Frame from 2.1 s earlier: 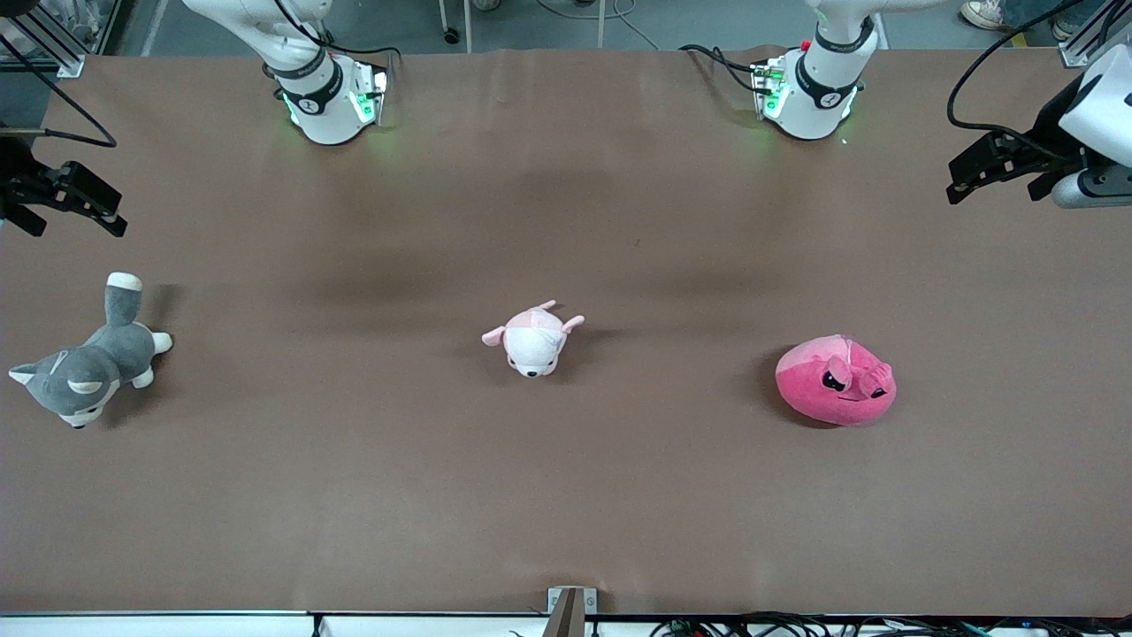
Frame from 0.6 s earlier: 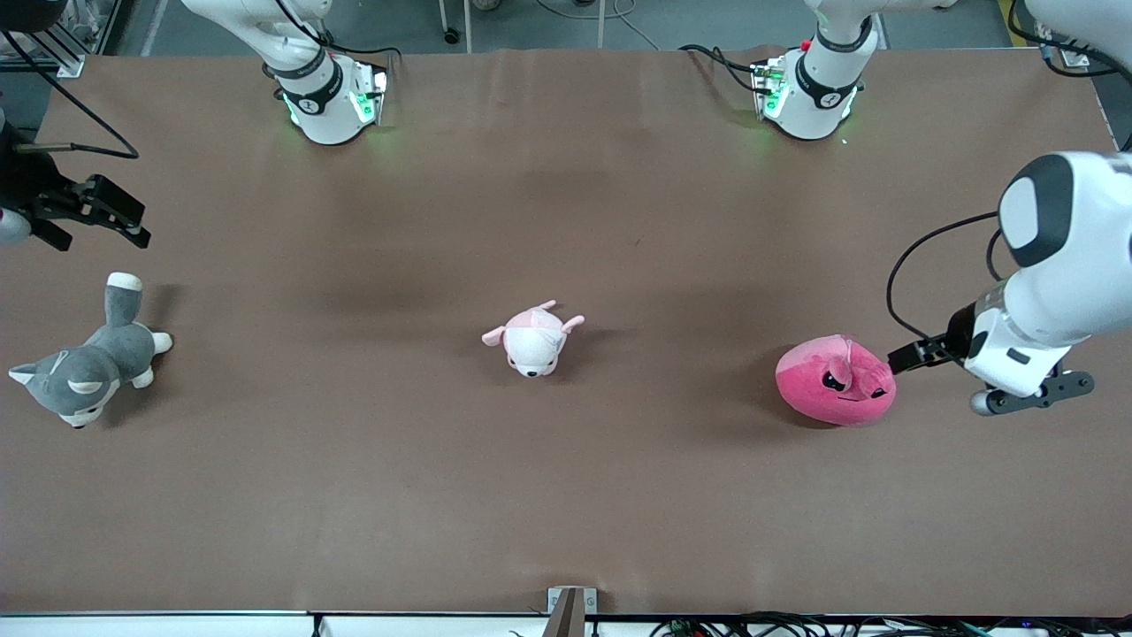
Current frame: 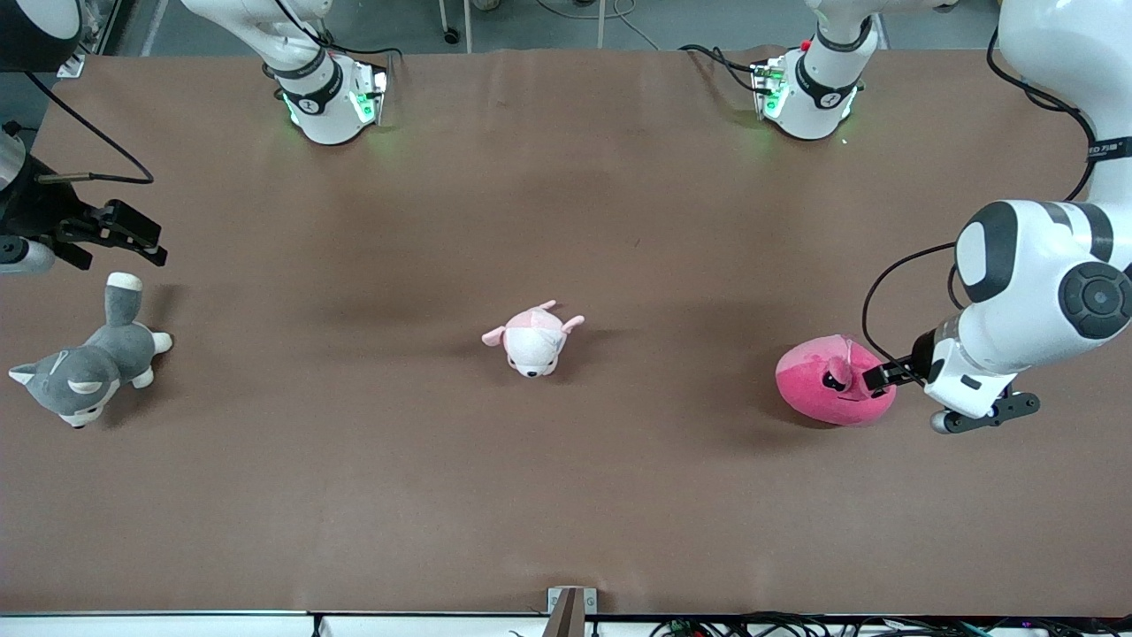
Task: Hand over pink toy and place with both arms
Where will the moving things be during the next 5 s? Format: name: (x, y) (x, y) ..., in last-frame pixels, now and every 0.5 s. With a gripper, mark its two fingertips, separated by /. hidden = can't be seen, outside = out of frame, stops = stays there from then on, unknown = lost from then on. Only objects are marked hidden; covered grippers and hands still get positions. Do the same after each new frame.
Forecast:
round bright pink plush toy: (835, 380) (836, 386) (838, 393) (840, 400) (831, 402) (818, 386) (823, 380) (806, 384) (698, 355) (637, 332) (588, 311)
robot's left gripper: (870, 384)/(913, 373) (866, 383)/(894, 375) (868, 382)/(872, 381) (874, 390)/(878, 389) (865, 388)/(870, 387) (850, 372)/(855, 371) (859, 367)/(864, 366) (836, 364)/(841, 363) (718, 330)/(723, 329) (599, 294)/(604, 293) (549, 267)/(553, 265)
robot's right gripper: (92, 263)/(161, 259) (97, 264)/(167, 259) (104, 269)/(173, 264) (113, 273)/(181, 268) (116, 275)/(183, 270) (125, 278)/(191, 273) (148, 271)/(209, 264) (184, 265)/(237, 254) (243, 257)/(282, 242) (332, 241)/(363, 217) (392, 248)/(425, 227)

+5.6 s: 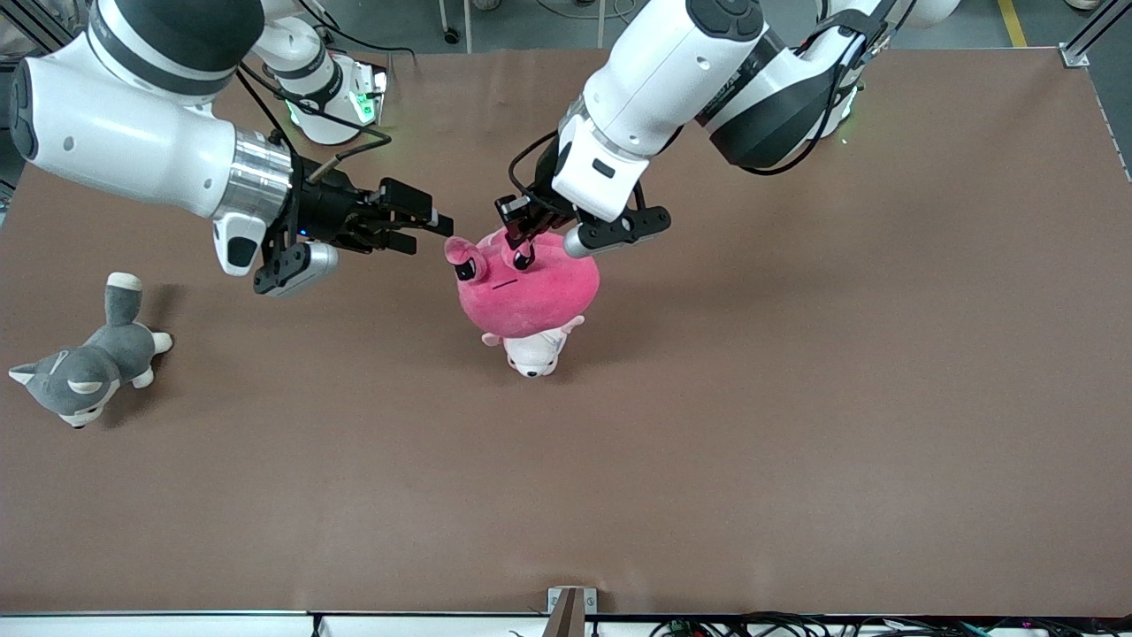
round bright pink plush toy: (525, 285) (516, 272) (506, 269) (501, 271) (503, 271) (504, 271) (510, 266) (499, 270) (430, 300) (350, 336) (299, 360)
robot's left gripper: (510, 243)/(515, 242) (504, 236)/(509, 235) (503, 236)/(508, 235) (498, 232)/(503, 231) (498, 233)/(503, 232) (498, 233)/(503, 233) (498, 234)/(503, 233) (481, 238)/(524, 230) (517, 272)/(575, 257) (707, 309)/(769, 288) (881, 347)/(948, 335)
robot's right gripper: (418, 245)/(452, 228) (431, 252)/(468, 235) (434, 258)/(471, 242) (444, 259)/(476, 245) (442, 262)/(473, 249) (449, 259)/(479, 246) (461, 250)/(469, 247) (460, 250)/(469, 246) (411, 273)/(419, 271) (291, 325)/(298, 324) (252, 349)/(258, 347)

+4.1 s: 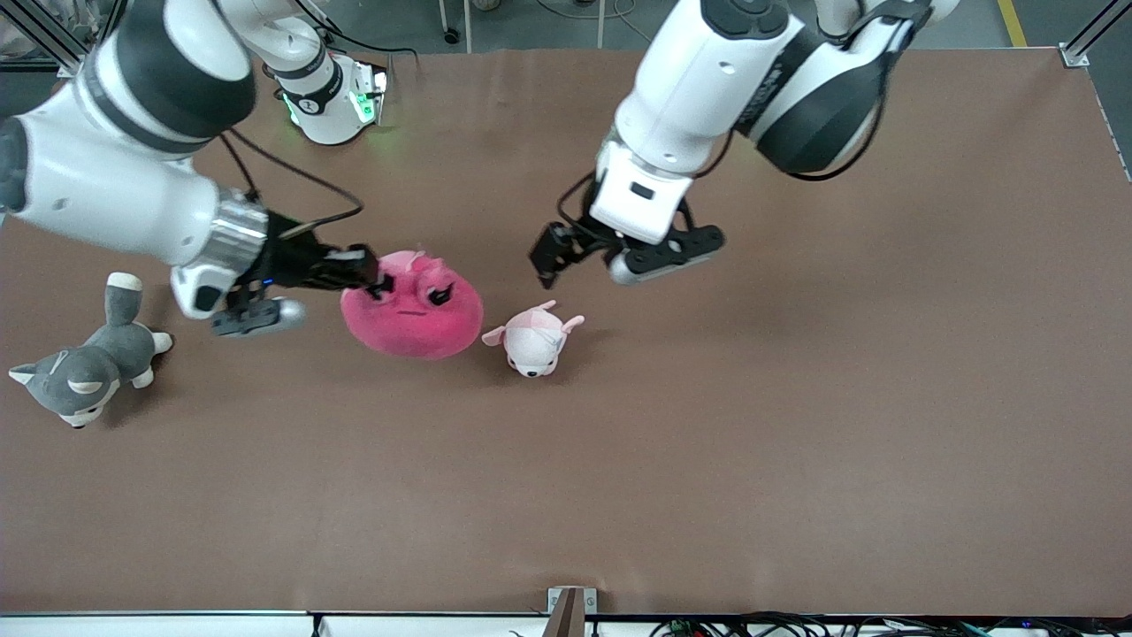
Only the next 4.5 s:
round bright pink plush toy: (412, 308) (333, 343) (297, 361) stops
robot's left gripper: (548, 284)/(606, 266) (750, 319)/(814, 299) (897, 345)/(965, 334) (940, 297)/(1012, 289) (915, 225)/(991, 220) (924, 206)/(1000, 200) (923, 197)/(998, 193) stops
robot's right gripper: (382, 287)/(390, 285) (276, 335)/(284, 333) (250, 352)/(256, 350) (266, 347)/(270, 345) (268, 346)/(272, 343) (275, 347)/(278, 344) (218, 367)/(239, 355) (135, 337)/(186, 327) (26, 267)/(99, 266) (36, 246)/(109, 247)

